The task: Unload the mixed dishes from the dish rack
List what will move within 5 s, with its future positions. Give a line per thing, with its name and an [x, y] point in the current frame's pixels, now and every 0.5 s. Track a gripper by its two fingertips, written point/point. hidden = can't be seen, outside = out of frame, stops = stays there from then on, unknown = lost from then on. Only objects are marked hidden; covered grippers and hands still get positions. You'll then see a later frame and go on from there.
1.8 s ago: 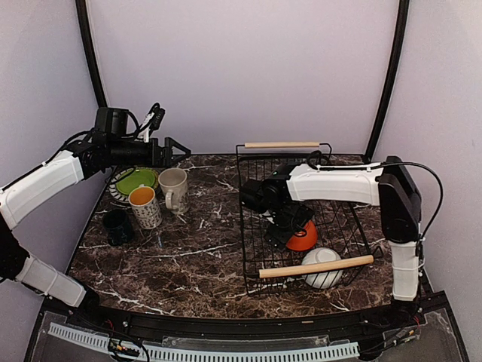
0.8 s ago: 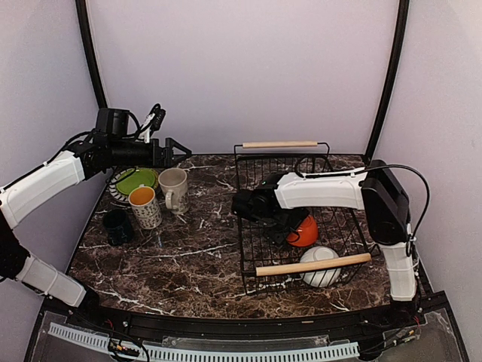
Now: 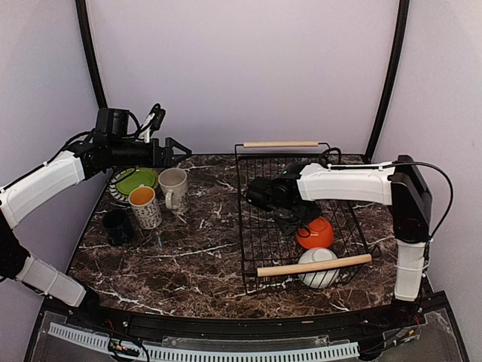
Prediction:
orange bowl with white inside: [314, 233] [314, 233] [316, 233] [318, 231] [321, 220] [316, 208] [298, 191] [280, 174] [270, 169] [258, 169] [213, 189]
robot's left gripper: [172, 155]/[191, 154] [173, 156]/[191, 154] [174, 157]/[192, 155] [174, 157]/[192, 155] [174, 157]/[192, 155] [175, 157]/[192, 155] [182, 160]/[198, 155] [228, 184]/[239, 172] [253, 185]/[261, 176] [257, 182]/[258, 181] [201, 177]/[203, 176]
robot's right gripper: [293, 227]/[313, 213] [293, 240]/[318, 219] [302, 242]/[324, 220] [304, 238]/[324, 216] [306, 228]/[321, 213] [300, 209]/[319, 197] [294, 185]/[314, 188] [284, 162]/[294, 172] [280, 155]/[285, 166] [278, 164]/[282, 174] [273, 157]/[281, 166]

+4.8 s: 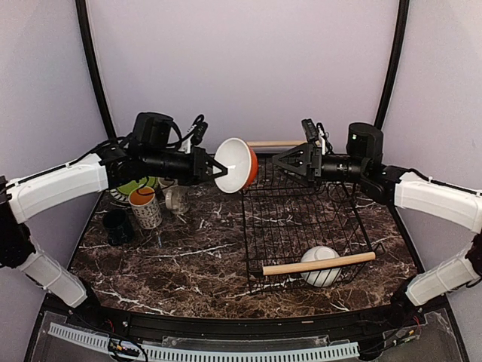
orange bowl with white inside: [235, 165] [178, 229] [167, 249] stops
white ribbed bowl: [321, 266] [321, 266] [321, 266] [321, 266] [320, 266] [315, 263] [290, 241] [284, 231] [284, 231] [283, 231] [282, 226]
robot's left gripper: [224, 172]/[226, 171] [158, 241]/[161, 241] [150, 254]/[153, 254] [136, 244]/[152, 242] [133, 173]/[153, 170] [158, 133]/[181, 135] [160, 149]/[183, 155] [157, 145]/[180, 151] [158, 146]/[181, 152] stops
robot's right gripper: [273, 161]/[279, 171] [278, 159]/[290, 166] [279, 202]/[304, 199] [298, 237]/[320, 229] [307, 248]/[322, 244] [304, 256]/[321, 252] [261, 221]/[282, 221] [278, 208]/[306, 214] [283, 220]/[307, 237] [281, 219]/[301, 240] [281, 217]/[298, 234]

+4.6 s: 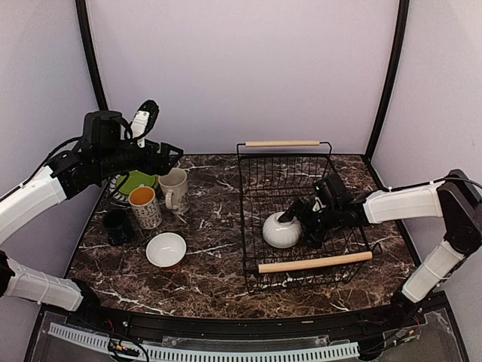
white ribbed bowl: [282, 230] [283, 224] [277, 221] [274, 227] [280, 234] [282, 236] [278, 234] [272, 230] [268, 228] stops
black wire dish rack with wooden handles: [300, 216] [298, 216] [297, 215] [297, 215] [296, 215] [296, 216] [294, 215] [288, 215] [283, 214] stops
robot's left gripper: [158, 146]/[182, 153] [161, 147]/[184, 154] [162, 148]/[185, 155] [163, 149]/[185, 155] [166, 151]/[188, 157] [167, 152]/[189, 158] [167, 152]/[189, 158] [168, 152]/[190, 158] [176, 160]/[199, 167] [187, 171]/[209, 177] [190, 174]/[211, 180]
robot's right gripper: [281, 219]/[300, 240] [283, 214]/[298, 229] [279, 209]/[297, 218] [264, 201]/[286, 211] [275, 213]/[302, 219] [281, 226]/[307, 237] [274, 221]/[296, 233] [275, 217]/[290, 226] [264, 206]/[282, 215] [254, 196]/[276, 202] [252, 222]/[277, 210]

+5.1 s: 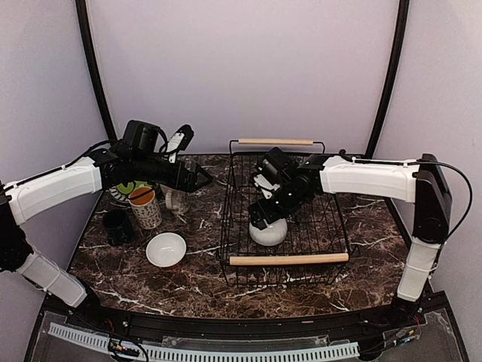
white ribbed bowl: [268, 228] [268, 230] [273, 224] [278, 225] [275, 230] [275, 231] [275, 230] [274, 229] [274, 227] [269, 214] [266, 206]
robot's left gripper: [190, 174]/[212, 180] [190, 175]/[212, 180] [190, 175]/[212, 180] [191, 176]/[212, 180] [195, 179]/[216, 184] [202, 188]/[222, 193] [210, 196]/[229, 202] stops
robot's right gripper: [253, 223]/[278, 211] [255, 225]/[280, 213] [270, 213]/[285, 210] [274, 210]/[286, 210] [254, 197]/[277, 203] [271, 213]/[294, 227] [273, 221]/[296, 237] [274, 221]/[294, 240] [271, 218]/[290, 236] [266, 204]/[282, 222] [260, 194]/[274, 210]

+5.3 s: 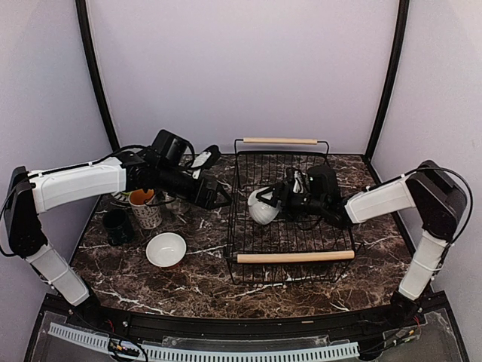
white ribbed bowl: [264, 206] [255, 207] [256, 210] [256, 210] [256, 210] [259, 207] [262, 189] [242, 175] [210, 167] [181, 200] [170, 219]
robot's left gripper: [212, 196]/[231, 202] [210, 192]/[229, 199] [209, 192]/[229, 198] [206, 189]/[227, 196] [202, 181]/[223, 189] [194, 171]/[215, 180] [183, 160]/[205, 170] [166, 147]/[187, 160] [141, 136]/[168, 146] [119, 135]/[150, 138] [112, 134]/[143, 135]
robot's right gripper: [257, 196]/[268, 207] [251, 196]/[256, 201] [247, 193]/[262, 201] [257, 202]/[276, 206] [261, 213]/[269, 214] [271, 211]/[273, 211] [275, 191]/[278, 191] [253, 174]/[256, 174] [218, 163]/[221, 162] [190, 194]/[193, 193] [179, 213]/[182, 212]

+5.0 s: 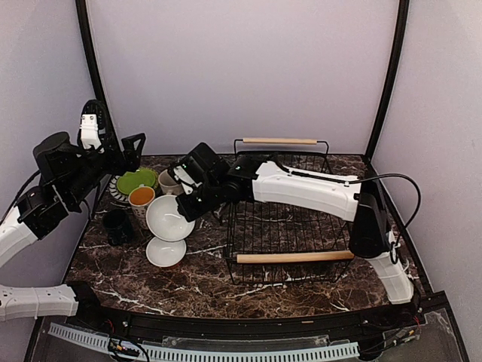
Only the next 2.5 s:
white ribbed bowl: [170, 218] [164, 234] [164, 239] stops
robot's left gripper: [112, 134]/[143, 135] [109, 134]/[140, 134] [110, 134]/[140, 133] [110, 134]/[140, 133] [111, 132]/[141, 130] [88, 109]/[115, 103]
robot's right gripper: [180, 212]/[182, 210] [173, 227]/[176, 225] [171, 232]/[176, 229] [165, 222]/[181, 212] [225, 155]/[258, 144] [326, 111]/[357, 109]

